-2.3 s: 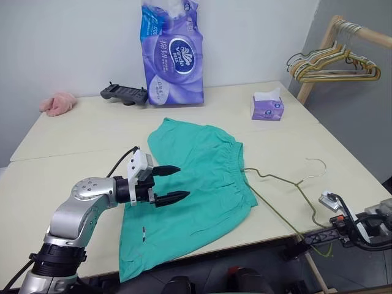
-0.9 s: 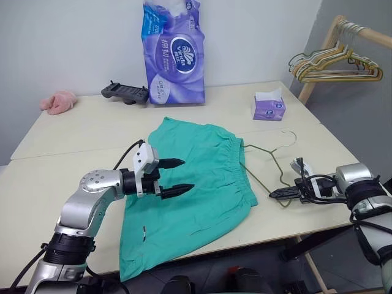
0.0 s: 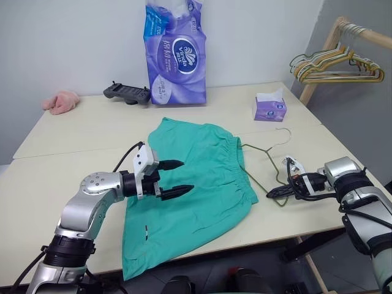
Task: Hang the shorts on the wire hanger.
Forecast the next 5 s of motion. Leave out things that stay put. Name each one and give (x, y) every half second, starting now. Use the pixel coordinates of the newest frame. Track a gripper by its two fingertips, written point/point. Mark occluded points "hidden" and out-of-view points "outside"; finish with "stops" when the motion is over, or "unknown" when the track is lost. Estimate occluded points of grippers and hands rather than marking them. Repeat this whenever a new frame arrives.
teal shorts: (185, 194) (186, 193) (187, 191) (188, 187) (184, 186) (184, 186) (181, 186) stops
green wire hanger: (262, 163) (258, 157) (254, 147) (246, 127) (227, 123) (222, 123) (217, 120) (215, 116) (213, 119) (211, 122) (212, 125)
left gripper: (184, 164)/(194, 186) (184, 163)/(194, 185) (183, 153)/(194, 176) (180, 110)/(191, 135) (184, 76)/(190, 104) (187, 96)/(188, 124) (196, 107)/(197, 132) (201, 109)/(202, 133) (195, 115)/(197, 138) (197, 116)/(199, 132) (196, 119)/(198, 133)
right gripper: (266, 195)/(266, 197) (264, 188)/(264, 190) (263, 177)/(263, 179) (265, 157)/(265, 159) (256, 141)/(257, 144) (255, 136)/(256, 138) (253, 131)/(253, 134) (252, 129)/(253, 132) (251, 130)/(252, 132) (251, 130)/(251, 132) (250, 127)/(248, 137)

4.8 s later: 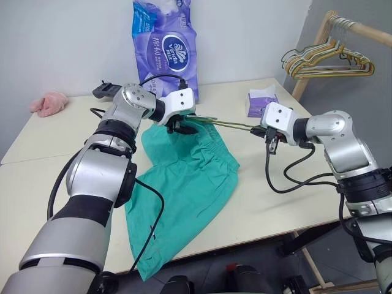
teal shorts: (180, 186) (181, 187) (175, 195) (175, 194) (172, 193) stops
green wire hanger: (211, 121) (212, 130) (197, 147) (201, 134) (180, 119) (176, 119) (183, 135) (188, 138) stops
left gripper: (196, 116)/(198, 132) (195, 124)/(197, 133) (182, 133)/(184, 142) (184, 129)/(189, 136) (171, 131)/(174, 134) (167, 133)/(170, 136) (169, 137)/(174, 143) (172, 135)/(178, 144) (177, 132)/(182, 142) stops
right gripper: (250, 129)/(250, 132) (251, 124)/(246, 145) (266, 123)/(258, 149) (265, 140)/(258, 165) (248, 156)/(241, 176) (247, 148)/(241, 169) (253, 134)/(251, 161) (236, 130)/(233, 154) (224, 134)/(224, 156) (223, 137)/(223, 149) (223, 138)/(223, 142)

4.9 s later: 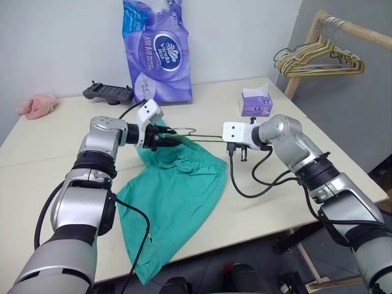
green wire hanger: (191, 137) (188, 134) (186, 130) (185, 132) (184, 134) (184, 134) (183, 135) (183, 134) (185, 132) (179, 123) (176, 118)
left gripper: (177, 132)/(183, 142) (177, 130)/(181, 145) (179, 128)/(181, 148) (177, 134)/(179, 147) (175, 137)/(178, 143) (176, 135)/(179, 147) (176, 136)/(178, 149) (175, 139)/(177, 145) (176, 139)/(178, 143) (171, 135)/(173, 138) (170, 134)/(172, 136)
right gripper: (224, 138)/(224, 142) (222, 137)/(222, 141) (221, 136)/(221, 140) (221, 136)/(221, 139) (221, 135)/(221, 139) (220, 136)/(220, 139) (220, 135)/(220, 139) (220, 135)/(220, 138) (226, 130)/(224, 151) (241, 143)/(231, 164) (231, 151)/(223, 165)

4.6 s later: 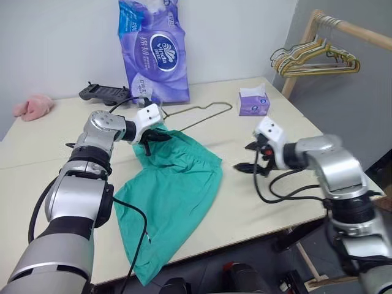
teal shorts: (167, 194) (167, 194) (166, 194) (172, 194) (187, 194) (197, 193) (197, 192) (197, 192) (197, 192) (198, 192) (200, 190)
green wire hanger: (177, 121) (175, 118) (173, 114) (174, 118) (179, 131) (181, 144) (181, 147) (182, 143) (184, 141) (187, 139) (190, 140)
left gripper: (170, 135)/(172, 137) (170, 133)/(172, 136) (170, 132)/(172, 134) (171, 136)/(173, 138) (174, 147)/(176, 150) (175, 156)/(177, 159) (176, 155)/(177, 158) (175, 151)/(177, 153) (177, 146)/(179, 149) (180, 144)/(182, 146) (181, 143)/(183, 146)
right gripper: (244, 147)/(233, 167) (228, 152)/(221, 165) (211, 157)/(208, 163) (214, 157)/(213, 159) (234, 153)/(233, 155) (244, 153)/(243, 155) (242, 153)/(241, 156) (241, 152)/(240, 154) (245, 153)/(244, 155) (250, 155)/(249, 157) (253, 151)/(252, 154)

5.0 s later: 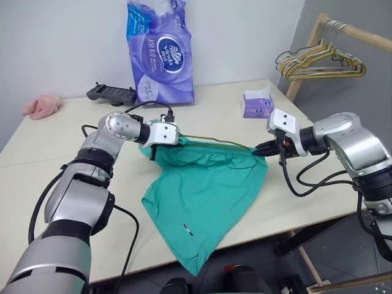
teal shorts: (200, 190) (201, 190) (203, 190) (204, 189) (208, 186) (209, 185) (207, 181) (205, 181) stops
green wire hanger: (190, 140) (192, 139) (195, 138) (197, 137) (201, 136) (200, 136) (193, 135) (188, 136) (186, 137) (190, 138) (193, 140)
left gripper: (181, 143)/(183, 146) (182, 141)/(183, 144) (184, 140)/(184, 142) (185, 138)/(185, 140) (187, 135)/(187, 138) (188, 136)/(188, 138) (182, 136)/(182, 139) (177, 139)/(178, 141) (175, 140)/(176, 142) (178, 140)/(180, 143) (180, 141)/(182, 144)
right gripper: (253, 151)/(252, 154) (254, 152)/(253, 154) (255, 152)/(254, 154) (256, 151)/(255, 153) (260, 149)/(259, 152) (257, 149)/(256, 152) (241, 136)/(240, 139) (230, 130)/(227, 141) (234, 128)/(231, 151) (227, 128)/(225, 152) (226, 142)/(227, 164)

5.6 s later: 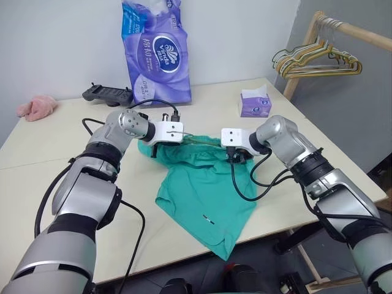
teal shorts: (204, 183) (207, 179) (209, 178) (222, 176) (248, 168) (274, 159) (342, 173) (380, 220) (385, 242) (383, 230) (380, 218)
green wire hanger: (192, 140) (195, 138) (202, 143) (227, 142) (273, 133) (320, 123) hidden hidden hidden hidden hidden
left gripper: (179, 142)/(181, 145) (183, 137)/(183, 147) (175, 125)/(175, 146) (147, 104)/(154, 130) (175, 117)/(184, 141) (204, 130)/(214, 151) (232, 133)/(242, 154) (257, 130)/(265, 155) (276, 120)/(284, 149) (277, 109)/(291, 136) (277, 98)/(298, 124)
right gripper: (224, 149)/(225, 160) (225, 142)/(225, 146) (233, 143)/(234, 147) (254, 146)/(254, 150) (282, 154)/(282, 158) (311, 161)/(309, 166) (371, 183)/(369, 188) outside outside outside outside

